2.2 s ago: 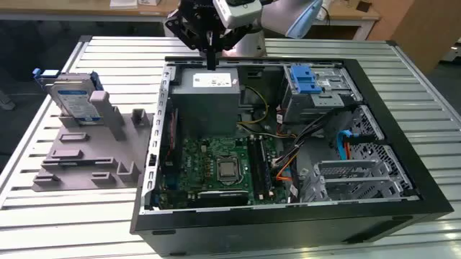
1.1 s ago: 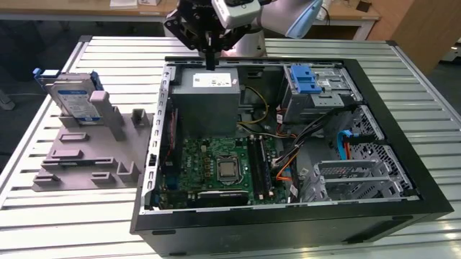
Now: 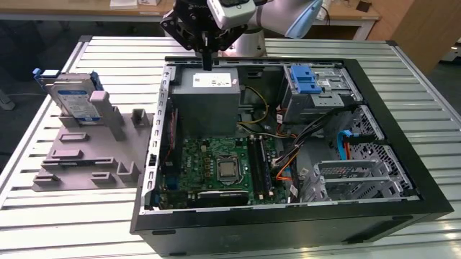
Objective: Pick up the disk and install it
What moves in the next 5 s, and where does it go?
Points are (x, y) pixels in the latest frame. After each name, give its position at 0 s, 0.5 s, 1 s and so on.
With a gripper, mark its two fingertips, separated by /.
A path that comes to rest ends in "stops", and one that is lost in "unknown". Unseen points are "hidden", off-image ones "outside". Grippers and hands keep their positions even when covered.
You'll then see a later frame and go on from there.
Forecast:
gripper: (213, 70)/(212, 70) (211, 70)/(211, 70) (210, 70)/(209, 70) (208, 71)/(208, 71) (207, 71)/(207, 71) (206, 71)/(206, 71) (205, 72)/(205, 72) (204, 72)/(203, 72) stops

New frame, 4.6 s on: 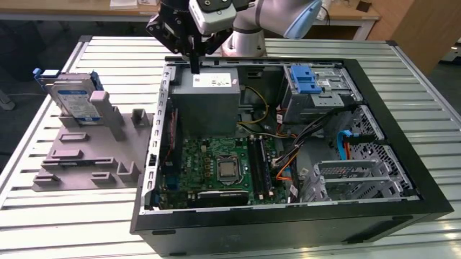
gripper: (201, 73)/(201, 73) (200, 73)/(200, 73) (199, 74)/(199, 74) (198, 74)/(198, 74) (195, 74)/(195, 74) (191, 74)/(191, 74) (186, 73)/(185, 73) (174, 72)/(174, 72) (163, 70)/(162, 70) (151, 69)/(150, 69) (138, 69)/(138, 69)

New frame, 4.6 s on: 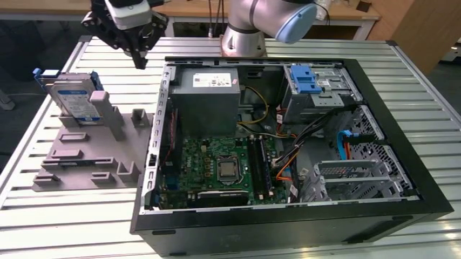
gripper: (148, 69)/(148, 69) (136, 69)/(136, 69) (124, 70)/(123, 70) (112, 70)/(111, 70) (100, 70)/(99, 70) (88, 70)/(88, 70) (77, 70)/(76, 70) (65, 69)/(65, 69) (54, 68)/(54, 68) stops

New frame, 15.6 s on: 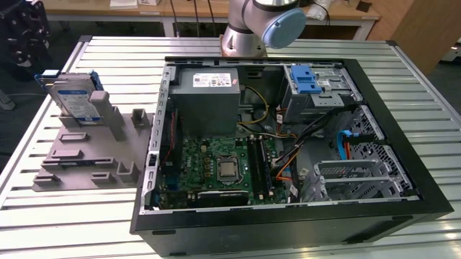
gripper: (54, 66)/(46, 77) (56, 66)/(46, 81) (58, 68)/(48, 84) (60, 69)/(50, 85) (61, 71)/(52, 87) (63, 75)/(54, 91) (64, 77)/(55, 93) (66, 80)/(57, 96) (67, 82)/(59, 98) stops

